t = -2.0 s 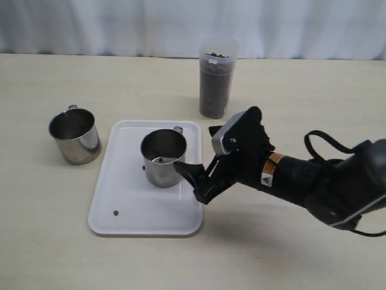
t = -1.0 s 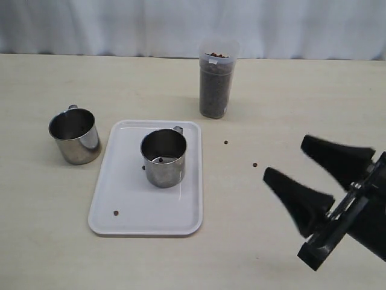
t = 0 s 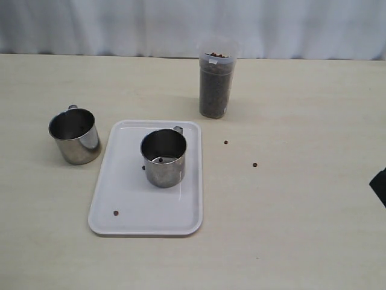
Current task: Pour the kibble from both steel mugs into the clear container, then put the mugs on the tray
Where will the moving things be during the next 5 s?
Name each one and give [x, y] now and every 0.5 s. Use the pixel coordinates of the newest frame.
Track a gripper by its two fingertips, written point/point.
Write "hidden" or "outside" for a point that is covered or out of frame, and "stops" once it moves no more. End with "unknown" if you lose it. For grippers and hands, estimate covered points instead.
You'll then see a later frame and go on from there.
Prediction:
robot's left gripper: outside outside outside outside outside outside [11, 186]/[11, 186] [62, 164]/[62, 164] [42, 155]/[52, 161] [41, 140]/[67, 157] [51, 134]/[75, 151]

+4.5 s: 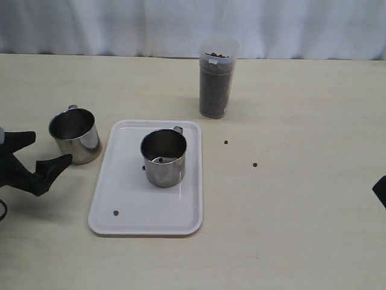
steel mug: [75, 136] [76, 135] [77, 134] [78, 134] [79, 123] [108, 119] [122, 122] [131, 125] stops
robot's left gripper: [41, 140]/[67, 157] [51, 134]/[75, 151] [62, 128]/[83, 147] [78, 122]/[95, 139] [80, 111]/[97, 132] [110, 107]/[126, 128] [131, 106]/[146, 127] [132, 114]/[146, 133] [130, 113]/[147, 136] [129, 113]/[147, 135] [123, 122]/[137, 148]

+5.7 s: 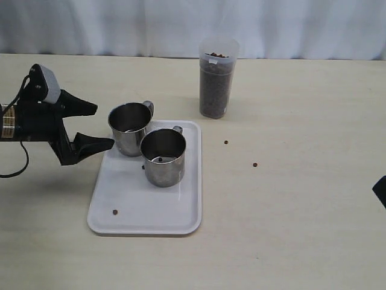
robot's left gripper: [101, 114]/[112, 140] [109, 115]/[118, 141] [117, 125]/[119, 154] [88, 104]/[93, 130] [84, 98]/[84, 98] outside outside outside outside outside outside

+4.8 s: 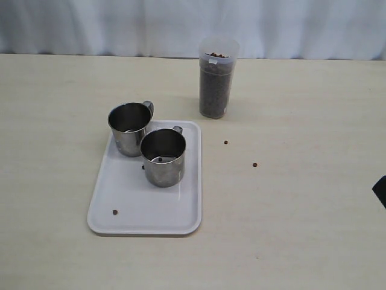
robot's right gripper: [375, 181]/[378, 179] [375, 181]/[378, 179] [375, 181]/[378, 179] [375, 181]/[378, 179] [375, 181]/[378, 179] [375, 181]/[378, 179] outside outside outside outside outside

